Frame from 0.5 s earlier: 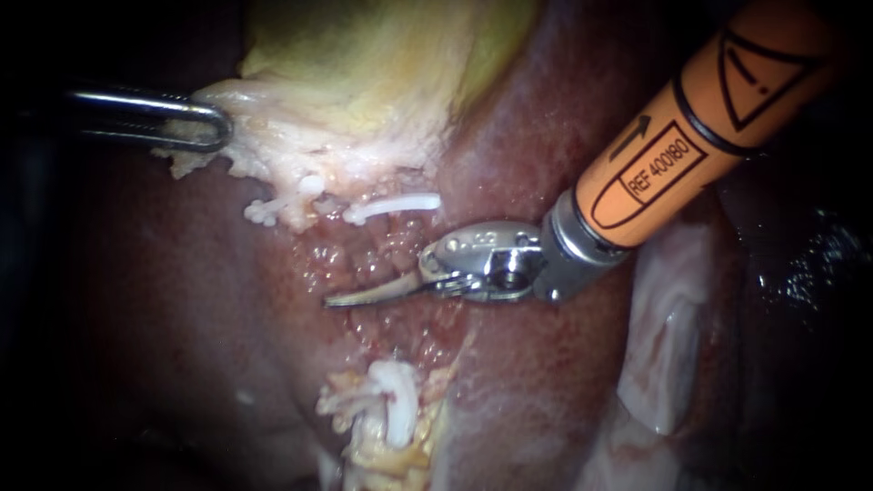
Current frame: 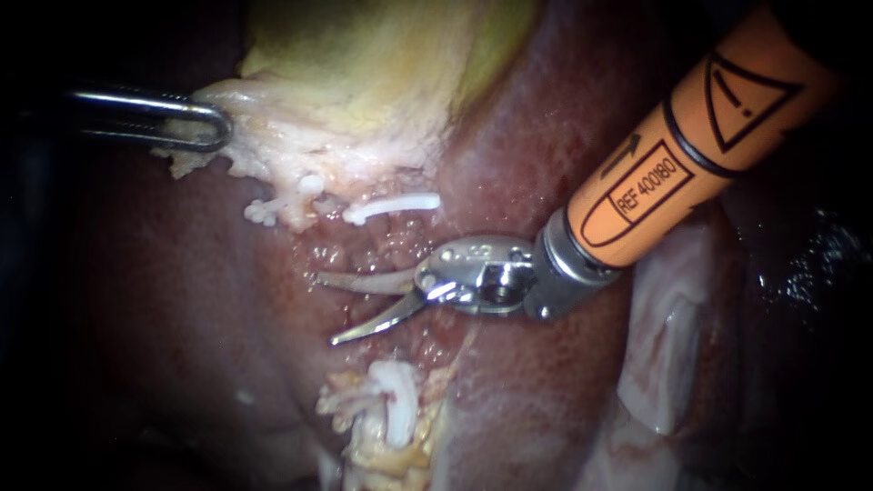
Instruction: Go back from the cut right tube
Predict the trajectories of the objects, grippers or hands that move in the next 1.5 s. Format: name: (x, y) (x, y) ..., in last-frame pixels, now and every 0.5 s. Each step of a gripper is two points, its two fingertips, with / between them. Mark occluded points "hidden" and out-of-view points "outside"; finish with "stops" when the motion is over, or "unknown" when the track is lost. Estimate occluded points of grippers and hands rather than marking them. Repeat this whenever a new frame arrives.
left gripper: (231, 124)/(226, 138) (229, 124)/(225, 138) (228, 124)/(224, 138) (245, 139)/(241, 152)
right gripper: (315, 278)/(331, 342) (393, 296)/(405, 371) (506, 286)/(521, 366) (544, 262)/(555, 341)

